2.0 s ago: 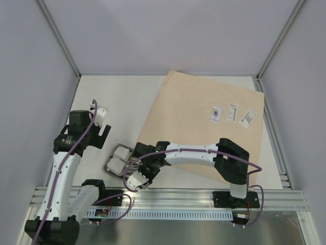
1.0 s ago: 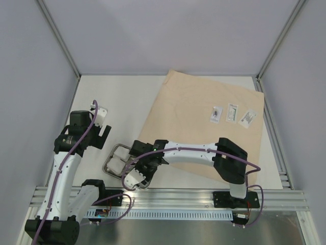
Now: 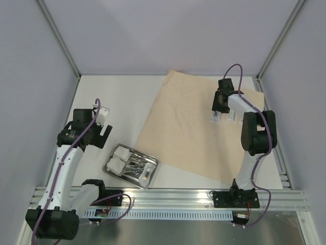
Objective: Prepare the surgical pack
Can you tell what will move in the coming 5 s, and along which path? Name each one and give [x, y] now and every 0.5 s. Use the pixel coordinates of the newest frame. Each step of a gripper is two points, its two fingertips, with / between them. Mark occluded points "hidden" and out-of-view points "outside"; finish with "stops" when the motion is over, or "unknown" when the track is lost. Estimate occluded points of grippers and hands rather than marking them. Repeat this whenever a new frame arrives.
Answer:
small clear packet with dark item: [216, 114] [216, 114] [211, 114] hidden hidden hidden hidden [147, 173] stops
robot's right gripper: [215, 111]/[221, 112] [216, 112]/[219, 113] [215, 111]/[215, 111] [151, 147]/[151, 147] [145, 174]/[145, 174] [146, 172]/[145, 171] [148, 173]/[143, 170] [145, 150]/[142, 144] [209, 102]/[218, 100] [231, 109]/[240, 112] [229, 112]/[236, 115]

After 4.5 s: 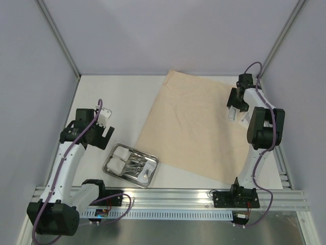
white packet with green print: [232, 113] [232, 113] [229, 113] [193, 130] [146, 165] [140, 172] [140, 173] [137, 171] stops
robot's right gripper: [231, 108]/[240, 111] [229, 113]/[235, 114] [232, 112]/[232, 112] [191, 111]/[191, 111] [147, 165]/[147, 165] [143, 171]/[143, 171] [147, 173]/[145, 172] [145, 169]/[142, 166] [195, 106]/[204, 100] [249, 116]/[258, 124] [245, 115]/[253, 122]

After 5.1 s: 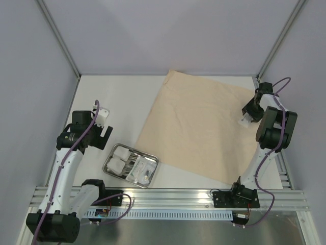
white packet with black print: [247, 119] [246, 119] [243, 117] [243, 117] [243, 117] [241, 116] [239, 114] [211, 100] [159, 106] [125, 117] [121, 125]
robot's left gripper: [86, 134]/[103, 142] [86, 134]/[103, 141] [87, 132]/[104, 140] [88, 131]/[105, 139] [88, 132]/[106, 139] [88, 132]/[105, 139] [88, 132]/[105, 139] [95, 127]/[111, 136] [110, 120]/[123, 133] [112, 113]/[124, 124] [120, 118]/[120, 118]
robot's right gripper: [245, 115]/[252, 121] [246, 118]/[249, 120] [219, 100]/[219, 100] [243, 107]/[248, 112] [243, 115]/[248, 121] [244, 117]/[245, 117] [244, 117]/[244, 117] [217, 99]/[217, 99] [141, 109]/[141, 109] [128, 117]/[128, 117] [123, 121]/[125, 120]

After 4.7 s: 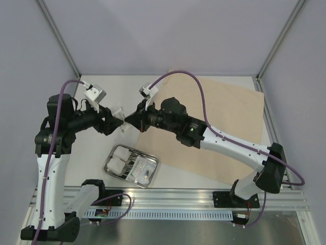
white packet with black print: [121, 119] [121, 128] [122, 136] [123, 138] [125, 146] [128, 155] [131, 164] stops
robot's left gripper: [113, 112]/[123, 121] [119, 121]/[119, 121] [123, 138]/[123, 138] [124, 139]/[124, 139] [104, 122]/[118, 136] [83, 128]/[102, 137] [83, 129]/[102, 138] [85, 129]/[103, 138] [85, 129]/[104, 138] [85, 133]/[103, 141] [82, 139]/[101, 146]
robot's right gripper: [125, 119]/[125, 119] [124, 129]/[130, 119] [130, 138]/[132, 125] [126, 136]/[126, 136] [133, 134]/[133, 134] [135, 155]/[135, 155] [136, 157]/[136, 157] [138, 167]/[138, 165] [141, 178]/[141, 170] [137, 147]/[140, 142] [136, 149]/[138, 145]

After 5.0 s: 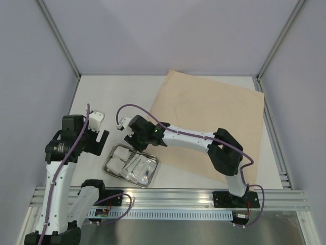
steel instrument tray: [130, 165] [130, 165] [129, 165] [130, 159] [146, 143] [177, 129] [197, 123] [202, 125] [201, 131] stops
clear pouch with white item: [147, 174] [145, 173] [143, 174] [142, 171] [155, 157] [179, 144] [196, 138] [205, 138] [215, 140] [216, 138] [216, 137]
small clear packet with dark item: [147, 173] [145, 172] [143, 172] [143, 169] [155, 156] [180, 143] [197, 137] [206, 137] [214, 139] [216, 137] [216, 136]
white packet with green print: [137, 169] [136, 169] [135, 168] [136, 164] [151, 149] [178, 135] [196, 129] [203, 130] [206, 135] [207, 134] [207, 133]
white packet with black print: [132, 165] [131, 165] [130, 165] [131, 159] [146, 144] [176, 129] [196, 123] [200, 125] [199, 131] stops
robot's right gripper: [135, 148]/[138, 144] [139, 152]/[140, 151] [139, 152]/[140, 152] [138, 152]/[138, 152] [157, 135]/[157, 135] [189, 128]/[190, 128] [211, 125]/[211, 125] [214, 121]/[214, 121] [207, 122]/[207, 122] [206, 120]/[207, 116] [218, 114]/[225, 113]

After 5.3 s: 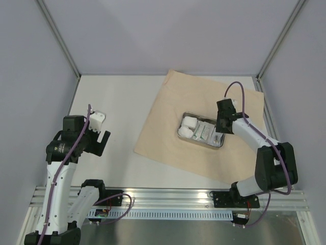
steel instrument tray: [201, 131] [203, 131] [206, 125] [208, 120] [208, 122] [208, 122] [208, 122] [194, 124] [176, 125] [171, 126] [171, 126]
beige wrap cloth: [202, 126] [202, 126] [202, 126] [202, 126] [202, 126] [202, 126] [202, 126] [190, 128] [175, 131] [170, 132] [170, 132]
clear pouch with white item: [216, 137] [218, 137] [221, 127] [222, 116] [222, 117] [222, 117] [221, 117] [208, 121] [192, 124] [186, 125] [186, 125]
small clear packet with dark item: [216, 136] [217, 137] [220, 126] [221, 116] [221, 117] [221, 117] [220, 117] [207, 121] [191, 124] [185, 125] [185, 125]
white packet with green print: [207, 133] [208, 133] [211, 125] [212, 118] [212, 120] [212, 120] [212, 120] [198, 123] [181, 125] [175, 126] [175, 126]
white packet with black print: [200, 130] [202, 130] [204, 125] [206, 119] [206, 122] [206, 122] [206, 122] [192, 125] [174, 126] [168, 126] [168, 126]
robot's left gripper: [85, 139]/[103, 146] [86, 138]/[104, 147] [98, 138]/[112, 147] [123, 140]/[132, 150] [131, 138]/[140, 148] [133, 141]/[141, 149] [139, 147]/[139, 147] [121, 132]/[121, 132] [99, 119]/[99, 119] [99, 121]/[99, 121] [100, 124]/[100, 124]
robot's right gripper: [221, 130]/[228, 131] [225, 136]/[227, 137] [229, 122]/[230, 121] [227, 112]/[227, 111] [225, 114]/[227, 112] [227, 107]/[234, 105] [232, 100]/[239, 99] [228, 103]/[235, 103] [209, 115]/[214, 115] [192, 119]/[195, 120] [190, 124]/[190, 124]

